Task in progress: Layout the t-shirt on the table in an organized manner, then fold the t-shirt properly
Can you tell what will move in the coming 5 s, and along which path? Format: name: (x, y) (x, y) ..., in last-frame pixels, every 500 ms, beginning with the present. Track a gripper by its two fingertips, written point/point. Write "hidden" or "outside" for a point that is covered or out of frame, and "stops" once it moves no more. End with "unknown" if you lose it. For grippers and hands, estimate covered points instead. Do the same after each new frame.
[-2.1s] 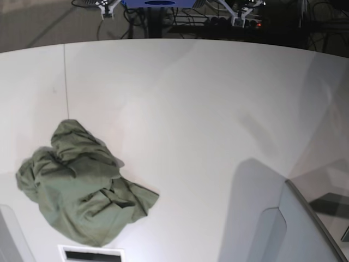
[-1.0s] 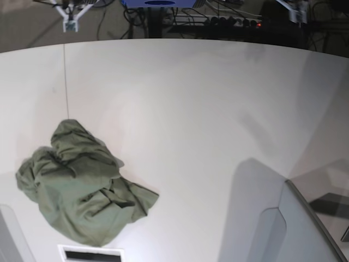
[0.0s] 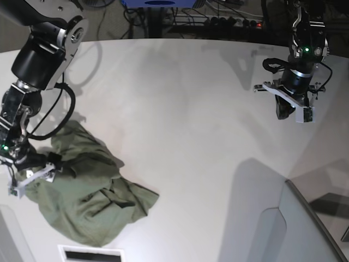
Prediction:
green t-shirt: (83, 187) (83, 187) (86, 185) (120, 170) (148, 157) (158, 150) (168, 144) (150, 139) (125, 135) (120, 134) (120, 134)
robot's left gripper: (282, 116)/(282, 116) (297, 112)/(297, 112) (306, 107)/(288, 110) (304, 94)/(287, 98) (307, 107)/(290, 111) (280, 106)/(262, 107) (285, 107)/(267, 108) (289, 103)/(271, 104) (300, 108)/(283, 110) (199, 129)/(179, 120) (139, 140)/(112, 122)
robot's right gripper: (55, 179)/(32, 170) (46, 195)/(24, 186) (79, 179)/(61, 171) (128, 153)/(125, 153) (183, 172)/(158, 177) (118, 159)/(97, 155) (111, 143)/(106, 142) (105, 159)/(104, 159) (71, 166)/(71, 166) (72, 142)/(72, 142) (62, 136)/(61, 136)

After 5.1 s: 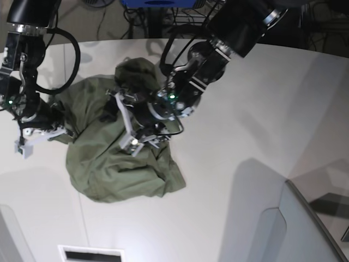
green t-shirt: (120, 134) (125, 138) (155, 144) (178, 138) (180, 139) (178, 142) (176, 145) (184, 126) (197, 120) (215, 112) (215, 112)
robot's left gripper: (130, 137)/(105, 120) (140, 151)/(139, 151) (237, 147)/(237, 147) (251, 137)/(250, 137) (266, 225)/(265, 225) outside (243, 131)/(242, 131) (247, 103)/(242, 101) (298, 121)/(271, 129) (311, 89)/(293, 98) (315, 94)/(295, 102)
robot's right gripper: (62, 136)/(62, 136) (62, 136)/(61, 136) (68, 137)/(68, 137) (81, 128)/(81, 128) (57, 224)/(56, 224) (22, 244)/(22, 244) (65, 122)/(64, 121) (79, 111)/(66, 103) (114, 148)/(97, 148) (197, 149)/(181, 155) (218, 142)/(196, 153)

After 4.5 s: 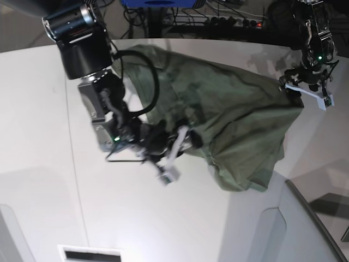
green t-shirt: (215, 112) (215, 112) (215, 112) (215, 112) (215, 112) (215, 112) (212, 113) (211, 120) (217, 124) (216, 122) (207, 121)
robot's left gripper: (311, 90)/(293, 99) (314, 91)/(294, 99) (306, 82)/(301, 84) (254, 144)/(254, 144) (231, 154)/(207, 150) (236, 158)/(212, 156) (217, 160)/(216, 160) (234, 214)/(232, 214) (309, 178)/(308, 178) (337, 108)/(336, 108) (324, 76)/(323, 76)
robot's right gripper: (203, 144)/(187, 151) (218, 142)/(196, 153) (234, 142)/(213, 153) (202, 141)/(182, 148) (161, 122)/(139, 127) (162, 122)/(139, 127) (162, 122)/(139, 127) (154, 116)/(132, 121) (188, 117)/(166, 126) (179, 127)/(159, 130) (148, 145)/(129, 143)

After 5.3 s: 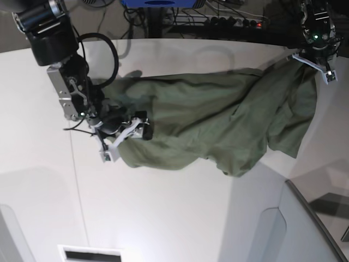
green t-shirt: (205, 117) (204, 117) (204, 117) (204, 117) (204, 117) (204, 117) (203, 117) (203, 118) (203, 118) (202, 118) (199, 123)
robot's left gripper: (320, 62)/(313, 65) (327, 108)/(300, 115) (308, 121)/(291, 120) (294, 119)/(278, 114) (278, 114)/(278, 114) (263, 160)/(263, 160) (285, 156)/(285, 156) (300, 133)/(281, 128) (301, 131)/(283, 124) (276, 132)/(274, 131) (242, 178)/(241, 178)
robot's right gripper: (152, 138)/(132, 139) (170, 125)/(148, 129) (165, 123)/(144, 127) (166, 123)/(145, 128) (166, 123)/(145, 127) (167, 122)/(146, 126) (170, 122)/(149, 126) stops

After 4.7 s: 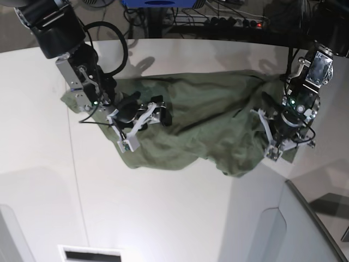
green t-shirt: (202, 119) (197, 126) (192, 134) (192, 134) (200, 148) (184, 146) (178, 150) (170, 152) (163, 155) (153, 156) (143, 157)
robot's left gripper: (273, 145)/(272, 144) (228, 198)/(227, 198) (258, 217)/(257, 217) (274, 207)/(273, 206) (266, 250)/(264, 250) (265, 257)/(242, 253) (244, 191)/(231, 187) (268, 135)/(268, 135) (274, 122)/(274, 122) (272, 120)/(272, 120) (231, 156)/(231, 156)
robot's right gripper: (170, 122)/(149, 125) (166, 120)/(146, 124) (154, 119)/(133, 123) (152, 121)/(132, 125) (152, 121)/(132, 125) (148, 124)/(128, 126) (129, 145)/(108, 145) (104, 167)/(98, 167) (87, 166)/(85, 165) (52, 160)/(50, 159) (56, 160)/(55, 159)

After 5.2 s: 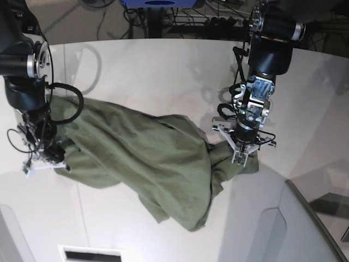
green t-shirt: (139, 158) (146, 156) (153, 153) (153, 153) (153, 153) (153, 153) (153, 153) (155, 149) (161, 146) (175, 147) (181, 142)
robot's left gripper: (239, 157)/(239, 157) (281, 137)/(281, 137) (304, 132)/(304, 132) (245, 126)/(245, 126) (244, 119)/(217, 121) (237, 130)/(213, 137) (232, 132)/(231, 132) (253, 153)/(253, 153) (259, 213)/(259, 213) (277, 200)/(276, 200) (290, 152)/(290, 152)
robot's right gripper: (56, 160)/(55, 159) (54, 159)/(53, 158) (50, 161)/(49, 160) (68, 179)/(58, 174) (71, 155)/(55, 148) (69, 147)/(53, 140) (68, 144)/(52, 137) (52, 120)/(37, 110) (52, 104)/(36, 94) (95, 97)/(75, 94) (93, 116)/(75, 111)

